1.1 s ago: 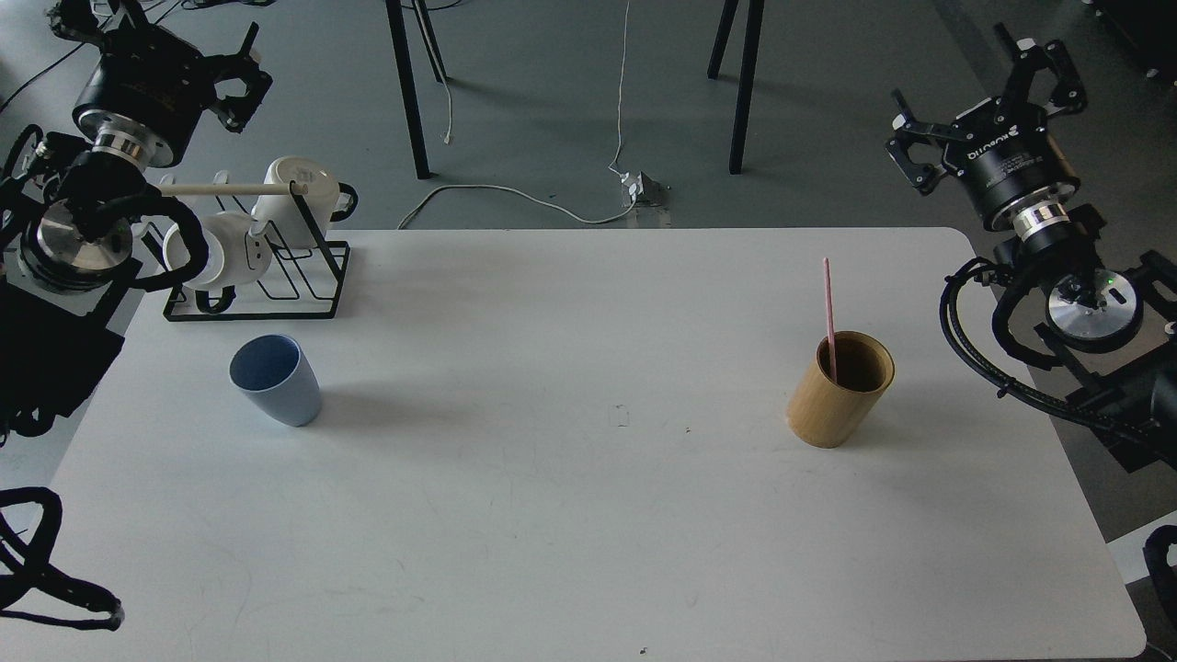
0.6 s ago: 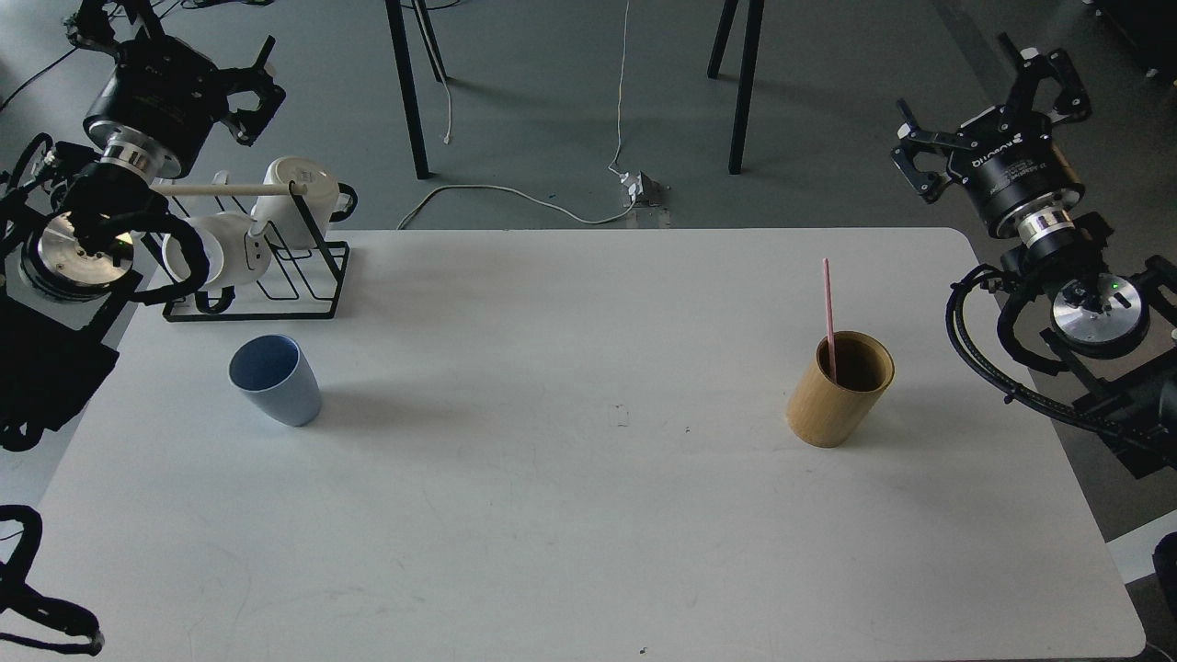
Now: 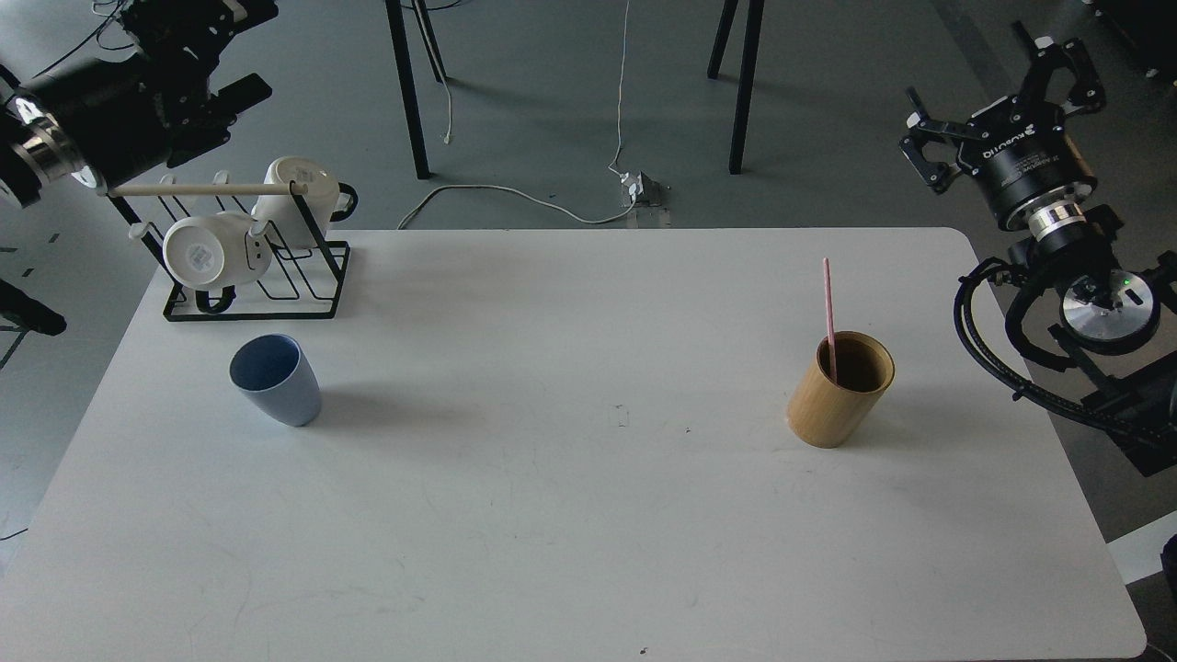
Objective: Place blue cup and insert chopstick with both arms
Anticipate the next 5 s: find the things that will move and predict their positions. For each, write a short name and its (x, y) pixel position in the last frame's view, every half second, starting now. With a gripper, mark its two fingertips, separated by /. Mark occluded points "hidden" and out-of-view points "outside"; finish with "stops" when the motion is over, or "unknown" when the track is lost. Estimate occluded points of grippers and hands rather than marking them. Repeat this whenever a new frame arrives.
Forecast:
blue cup: (276, 381) (276, 381) (276, 381) (276, 381) (282, 378) (352, 371) (533, 365) (643, 409) (637, 423) stops
robot's left gripper: (276, 21)/(266, 91) (246, 192)/(191, 199) (209, 323)/(164, 317) (259, 352)/(221, 345) (251, 363)/(246, 362) (271, 333)/(270, 333) (497, 306)/(496, 306) (631, 360)/(630, 359) (628, 391)/(619, 376) (639, 341)/(605, 312) outside/(520, 72)
robot's right gripper: (1015, 27)/(918, 86) (1040, 21)/(940, 81) (1039, 22)/(939, 81) (1045, 11)/(944, 71) (1045, 11)/(944, 71) (1059, 6)/(956, 65) outside/(1037, 33) outside/(1063, 27) outside/(1063, 27) outside/(1086, 17) (969, 0)/(967, 79)

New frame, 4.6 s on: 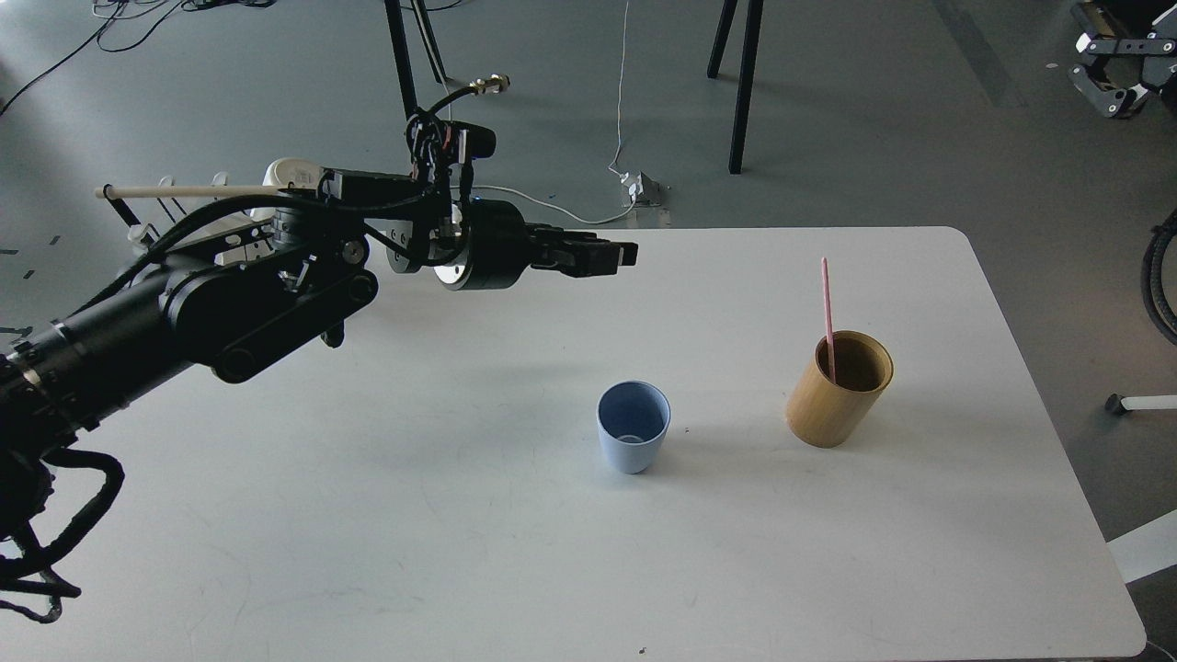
pink chopstick: (831, 342) (831, 342) (831, 342) (831, 342) (828, 340) (865, 271) (767, 224) (635, 282) (615, 344) (624, 374) (614, 381)
robot's left gripper: (629, 261)/(585, 246) outside/(470, 33) outside/(405, 37) outside/(396, 41) outside/(387, 47) outside/(384, 49) outside/(379, 44) outside/(384, 46) outside/(376, 44) stops
robot's right gripper: outside (906, 60)/(935, 110) (834, 290)/(879, 276) (803, 316)/(830, 306) (815, 311)/(815, 311) (857, 262)/(858, 262) (795, 96)/(795, 95) (597, 267)/(598, 267) (598, 323)/(600, 322) (600, 341)/(625, 328) (637, 121)/(695, 129)

